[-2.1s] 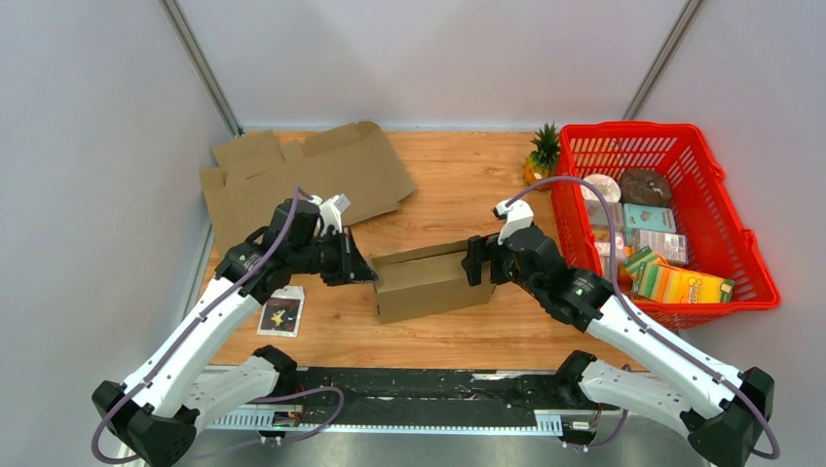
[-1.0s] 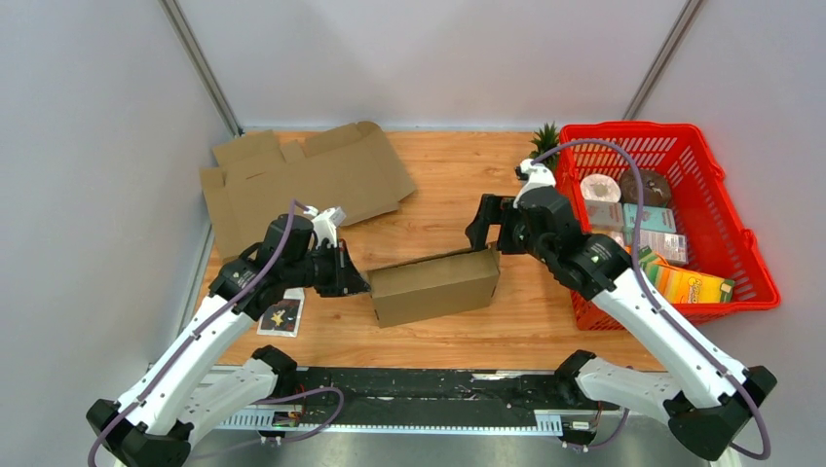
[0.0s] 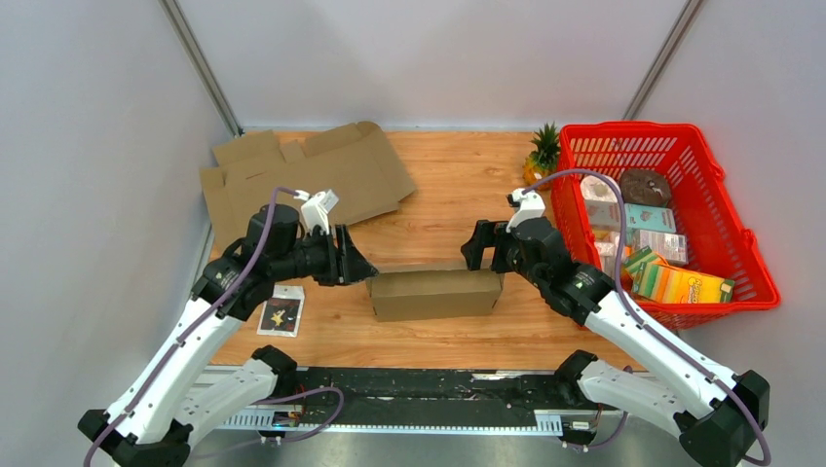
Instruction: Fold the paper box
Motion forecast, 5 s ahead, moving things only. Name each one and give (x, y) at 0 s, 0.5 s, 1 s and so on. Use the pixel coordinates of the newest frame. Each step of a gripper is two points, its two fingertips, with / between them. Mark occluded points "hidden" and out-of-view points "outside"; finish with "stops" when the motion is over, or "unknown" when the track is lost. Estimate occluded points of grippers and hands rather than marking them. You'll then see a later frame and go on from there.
folded brown cardboard box: (435, 292) (435, 292) (435, 292) (436, 291) (436, 291) (437, 293) (433, 306) (428, 348) (434, 350) (469, 295) (496, 229)
robot's left gripper: (366, 270)/(378, 270) (364, 264)/(377, 263) (368, 274)/(373, 273) (367, 282)/(373, 281) (367, 279)/(379, 278) (372, 281)/(380, 280) (372, 292)/(372, 292) (352, 302)/(371, 300) (368, 341)/(387, 339) (403, 287)/(420, 285) (433, 224)/(456, 221)
robot's right gripper: (463, 248)/(499, 244) (462, 249)/(499, 245) (461, 251)/(497, 246) (475, 248)/(512, 246) (485, 262)/(508, 259) (490, 275)/(507, 275) (498, 291)/(510, 294) (487, 305)/(518, 313) (464, 346)/(493, 348) (478, 267)/(514, 268) (505, 198)/(547, 195)

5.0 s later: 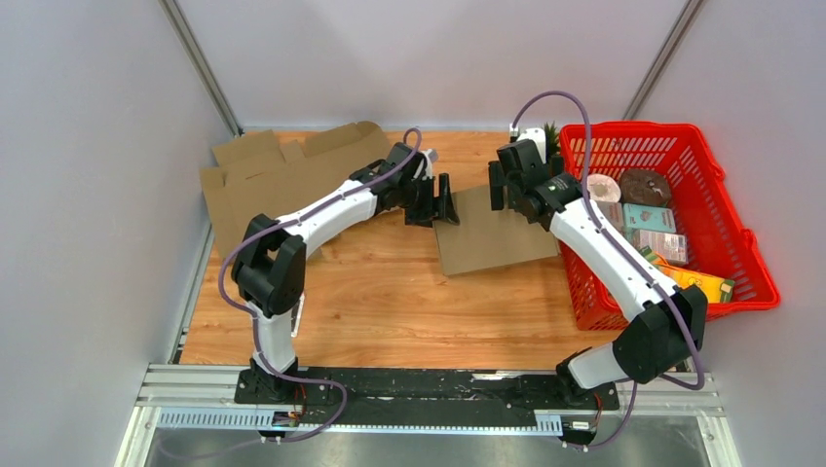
folded brown cardboard box: (497, 228) (488, 244) (487, 246) (475, 209) (466, 172) (467, 162) stops
cardboard box blank with flaps: (305, 194) (305, 194) (305, 194) (305, 194) (305, 194) (305, 194) (305, 194) (307, 190) (324, 179) (372, 183) (402, 190)
robot's left gripper: (436, 225)/(458, 222) (382, 229)/(403, 228) (349, 269)/(370, 271) (332, 281)/(358, 283) (329, 275)/(355, 277) (308, 265)/(337, 262) (284, 285)/(312, 278) (271, 291)/(299, 285) (267, 282)/(295, 277) (303, 272)/(332, 270) (316, 301)/(344, 284)
robot's right gripper: (506, 198)/(548, 195) (486, 222)/(526, 215) (477, 289)/(515, 289) (458, 243)/(494, 242) (462, 186)/(496, 182) (422, 195)/(458, 195) (370, 213)/(388, 230) (366, 211)/(368, 215) (390, 161)/(391, 161) (423, 195)/(430, 206) (413, 262)/(450, 256)

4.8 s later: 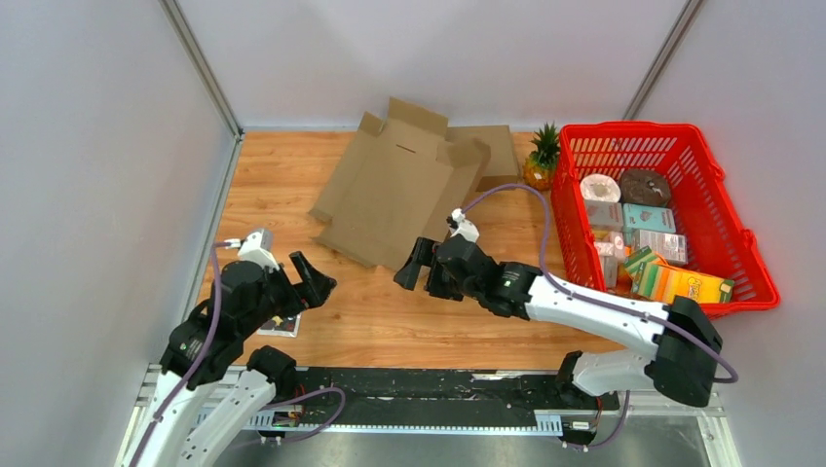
cardboard box blank with flaps: (400, 186) (405, 198) (408, 200) (409, 238) (410, 286) (413, 291) (407, 295) (413, 286) stops
robot's left gripper: (303, 289)/(334, 280) (330, 279)/(350, 252) (343, 253)/(348, 245) (329, 245)/(329, 245) (332, 237)/(332, 237) (336, 237)/(336, 237) (338, 230)/(338, 230) (335, 203)/(346, 205) (413, 166)/(413, 166) (431, 198)/(432, 198) (352, 221)/(352, 221)
robot's right gripper: (397, 275)/(430, 283) (432, 247)/(471, 233) (463, 228)/(503, 220) (452, 212)/(490, 204) (411, 183)/(438, 161) (414, 182)/(428, 165) (407, 192)/(408, 191) (438, 192)/(438, 192) (441, 198)/(441, 198) stops

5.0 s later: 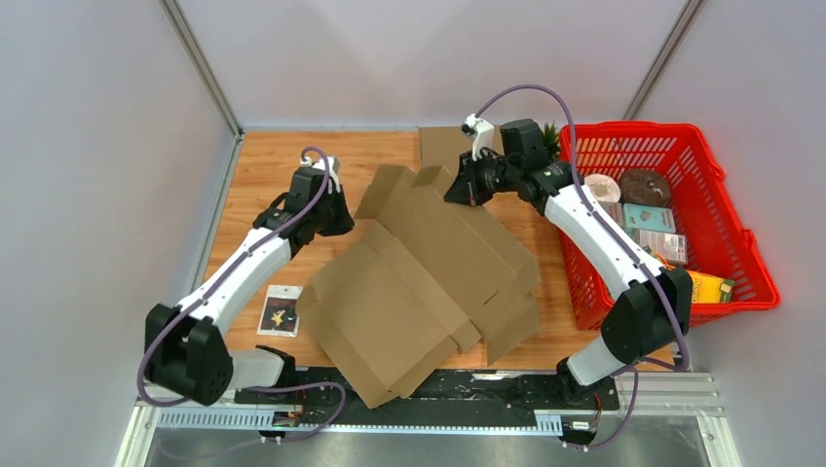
cardboard box blank with flaps: (418, 283) (417, 283) (417, 282) (419, 287) (420, 298) (418, 302) (410, 301) (402, 296) (401, 294) (409, 300) (427, 289)
robot's left gripper: (352, 223)/(352, 223) (357, 230)/(357, 230) (378, 231)/(378, 231) (397, 247)/(398, 247) (371, 178)/(391, 183) (394, 196)/(411, 204) (400, 203)/(400, 203) (371, 198)/(371, 198) (368, 203)/(368, 203) (367, 211)/(367, 211) (373, 208)/(373, 208)
robot's right gripper: (446, 197)/(446, 197) (446, 197)/(446, 197) (445, 196)/(445, 196) (438, 212)/(439, 212) (439, 214)/(439, 214) (435, 214)/(435, 214) (431, 222)/(451, 204) (420, 211)/(450, 225) (417, 197)/(428, 230) (415, 197)/(418, 209) (423, 195)/(425, 204)

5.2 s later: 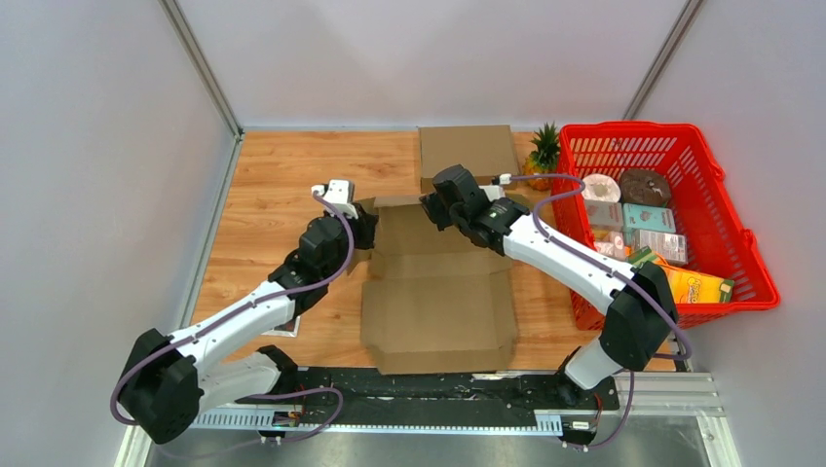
cardboard box blank with flaps: (436, 284) (456, 277) (461, 275) (475, 278) (482, 280) (471, 274) (468, 272) (468, 272) (464, 265) (461, 265) (455, 270)
robot's left gripper: (374, 214)/(376, 214) (316, 223)/(337, 221) (352, 236)/(364, 237) (383, 236)/(396, 241) (388, 226)/(405, 233) (397, 226)/(411, 231) (382, 247)/(397, 251) (398, 239)/(407, 242) (396, 230)/(403, 231) (394, 224)/(405, 225) (394, 218)/(394, 218)
robot's right gripper: (425, 197)/(425, 198) (443, 196)/(443, 197) (440, 196)/(440, 196) (447, 198)/(447, 198) (450, 198)/(450, 199) (445, 196)/(445, 197) stops

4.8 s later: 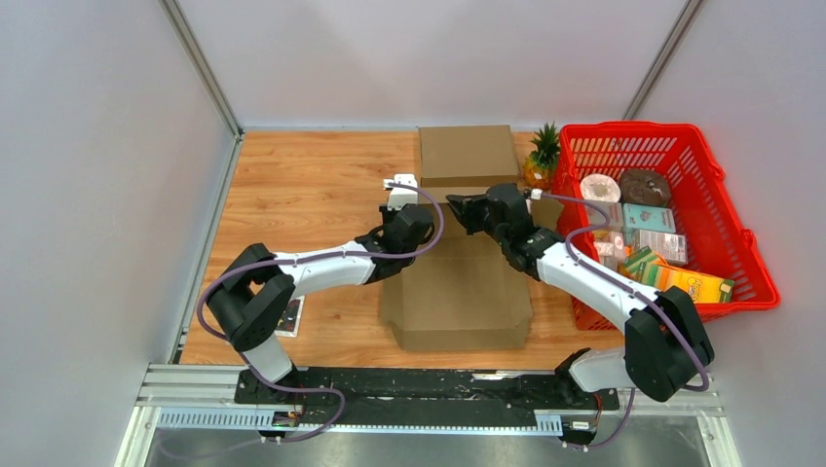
cardboard box blank with flaps: (460, 268) (447, 275) (434, 285) (426, 292) stops
robot's left gripper: (398, 212)/(398, 212) (381, 223)/(381, 223) (366, 231)/(366, 231) (362, 236)/(362, 236) (358, 236)/(358, 236) stops
robot's right gripper: (448, 198)/(448, 198) (435, 208)/(440, 221) (473, 211)/(512, 210) (458, 215)/(482, 221) (456, 211)/(471, 225) (487, 262)/(487, 262) (490, 254)/(490, 254) (459, 260)/(459, 260) (462, 266)/(464, 265) (480, 293)/(481, 293) (490, 274)/(513, 278)

